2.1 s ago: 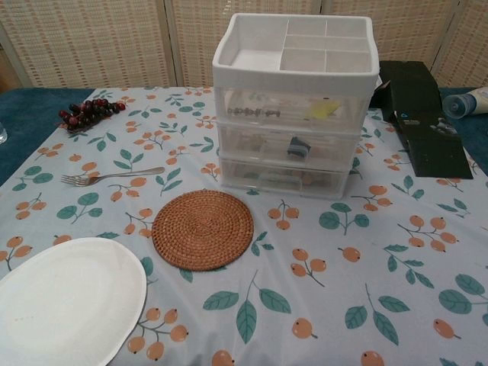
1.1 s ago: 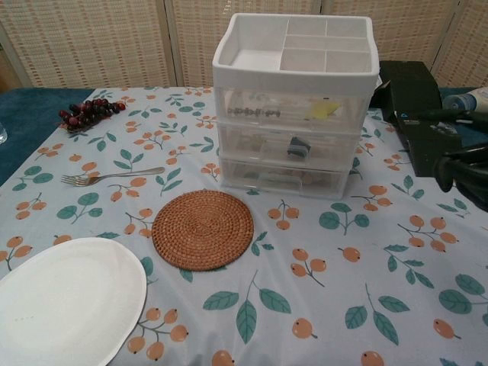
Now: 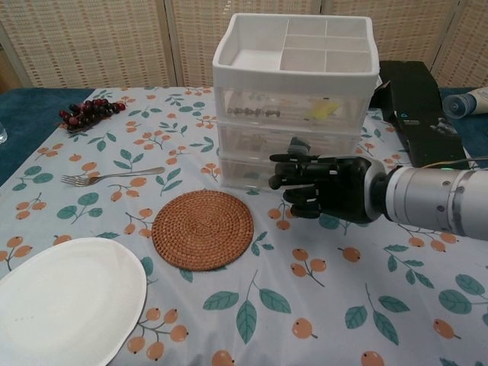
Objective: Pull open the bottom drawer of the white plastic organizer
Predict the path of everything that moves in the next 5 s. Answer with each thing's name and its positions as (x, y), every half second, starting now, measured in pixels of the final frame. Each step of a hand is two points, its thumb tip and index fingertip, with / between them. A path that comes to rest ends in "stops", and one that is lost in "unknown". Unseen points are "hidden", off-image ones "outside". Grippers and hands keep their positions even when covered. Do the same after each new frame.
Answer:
clear plastic drawer: (287, 142) (286, 141) (281, 144) (281, 147) (281, 147) (281, 147) (281, 147) (281, 147) (280, 153) (277, 165) (274, 178)
small white cylindrical cap: hidden hidden hidden hidden hidden hidden hidden hidden hidden (292, 167) (289, 180)
small dark gray item: (299, 148) (298, 147) (291, 151) (291, 155) (291, 155) (291, 155) (291, 155) (291, 155) (291, 163) (290, 177) (287, 191)
five-fingered robot hand: (291, 211)/(269, 158) (282, 209)/(261, 156) (277, 213)/(252, 161) (280, 221)/(250, 168) (287, 221)/(251, 165) (350, 198)/(305, 133) (356, 193)/(310, 136) (348, 189)/(305, 147) (352, 195)/(305, 159) (361, 215)/(305, 175) (370, 233)/(304, 187)

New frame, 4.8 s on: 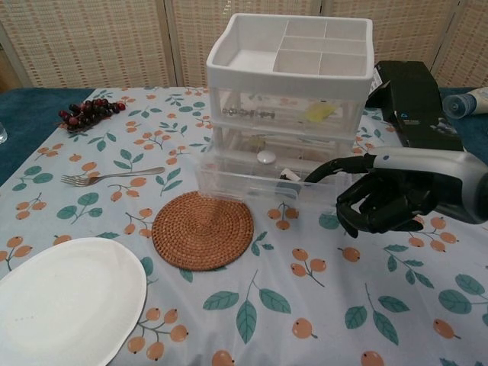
clear plastic drawer: (275, 175) (273, 183) (272, 187) stops
small white cylindrical cap: (290, 176) (288, 185) (287, 188) stops
small dark gray item: (288, 187) (286, 196) (285, 200) stops
five-fingered robot hand: (366, 228)/(303, 184) (376, 241)/(305, 193) (387, 241)/(311, 169) (345, 156)/(296, 85) (322, 157)/(267, 95) (322, 161)/(268, 120) (325, 176)/(273, 147) (320, 190)/(276, 166) (310, 196)/(278, 178) (303, 196)/(279, 181) (298, 196)/(281, 184)

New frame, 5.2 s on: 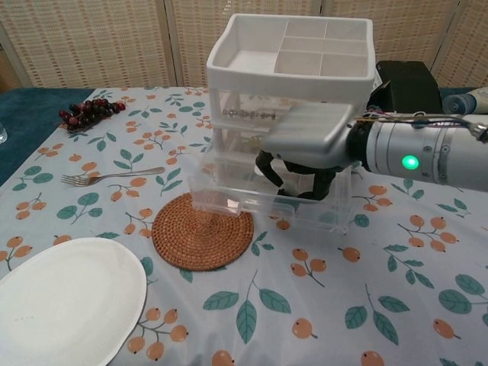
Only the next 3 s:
small white cylindrical cap: (289, 190) (287, 182) (316, 137) (389, 197) (394, 230) (373, 245) (368, 252)
five-fingered robot hand: (297, 197)/(281, 185) (296, 190)/(279, 175) (326, 146)/(307, 127) (400, 208)/(380, 186) (402, 241)/(387, 219) (386, 243)/(364, 210) (390, 231)/(353, 181)

